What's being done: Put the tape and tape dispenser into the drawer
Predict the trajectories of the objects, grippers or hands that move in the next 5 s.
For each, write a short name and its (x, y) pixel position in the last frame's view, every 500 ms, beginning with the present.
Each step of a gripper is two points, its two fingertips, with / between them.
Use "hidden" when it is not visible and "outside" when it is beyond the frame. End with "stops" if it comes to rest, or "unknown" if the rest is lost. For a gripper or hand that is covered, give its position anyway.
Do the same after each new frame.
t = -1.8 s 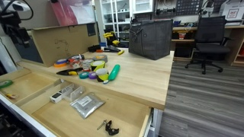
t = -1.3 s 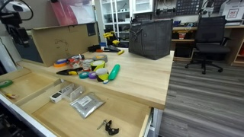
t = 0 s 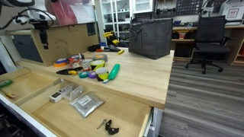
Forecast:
gripper: (47, 49)/(47, 45) (54, 52)/(54, 48) (58, 54)/(59, 50) (61, 54)/(62, 51) (66, 55)/(67, 52) (69, 57)/(70, 53) (67, 58)/(68, 54) (67, 60)/(69, 57) (68, 61)/(72, 57) (70, 63)/(75, 59) (75, 65)/(77, 63)

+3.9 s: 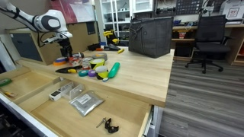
red packaged tape dispenser: (75, 62) (75, 62) (75, 62) (75, 61) (74, 60) (74, 57) (70, 54) (66, 54) (59, 58) (53, 62) (44, 66)
gripper: (68, 61)/(72, 57) (70, 62)/(74, 58) (74, 65)/(77, 62) (76, 65)/(77, 64) (76, 64)/(77, 64) (75, 60)/(76, 60) (74, 55)/(74, 55) (71, 56)/(70, 56) (67, 58)/(66, 58) (60, 61)/(59, 62) (54, 65)/(52, 66)

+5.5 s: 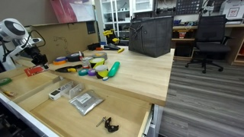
red packaged tape dispenser: (36, 70) (32, 75) (28, 79) (24, 84) (22, 88) (22, 88) (22, 89) (20, 91) (14, 88) (10, 85) (11, 82)
gripper: (47, 69)/(46, 70) (43, 72)/(41, 73) (39, 76)/(37, 77) (37, 81)/(35, 82) (35, 85)/(33, 86) (35, 85)/(33, 86) (35, 86)/(33, 87) (34, 89)/(31, 90) (27, 87)/(25, 88) (22, 82)/(19, 83) (24, 80)/(21, 81)

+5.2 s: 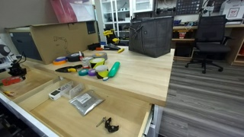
gripper: (25, 79)/(22, 80) (23, 80)/(21, 81) (23, 80)/(21, 81) (23, 80)/(21, 80) (21, 78)/(19, 79) (23, 76)/(20, 77) (23, 75)/(20, 76) (21, 75)/(18, 75) (23, 73)/(18, 74) (24, 71)/(14, 73) (23, 72)/(13, 75)

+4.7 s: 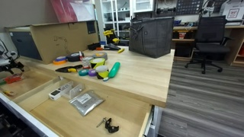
gripper: (23, 72)/(14, 74) (24, 72)/(13, 74) (24, 73)/(13, 76) (25, 78)/(17, 81) (21, 82)/(20, 82) (18, 78)/(18, 78) (19, 74)/(19, 74) (17, 74)/(17, 74) (19, 72)/(19, 72) (18, 73)/(17, 74) (19, 73)/(16, 74)

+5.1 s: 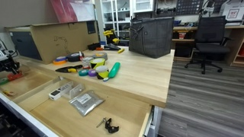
gripper: (19, 73)/(16, 74) (21, 70)/(13, 73) (20, 63)/(9, 67) (14, 55)/(3, 58) (13, 47)/(3, 49) (11, 37)/(1, 39) (4, 25)/outside (2, 15)/outside (7, 9)/outside (13, 6)/(8, 6) (20, 6)/(17, 5)

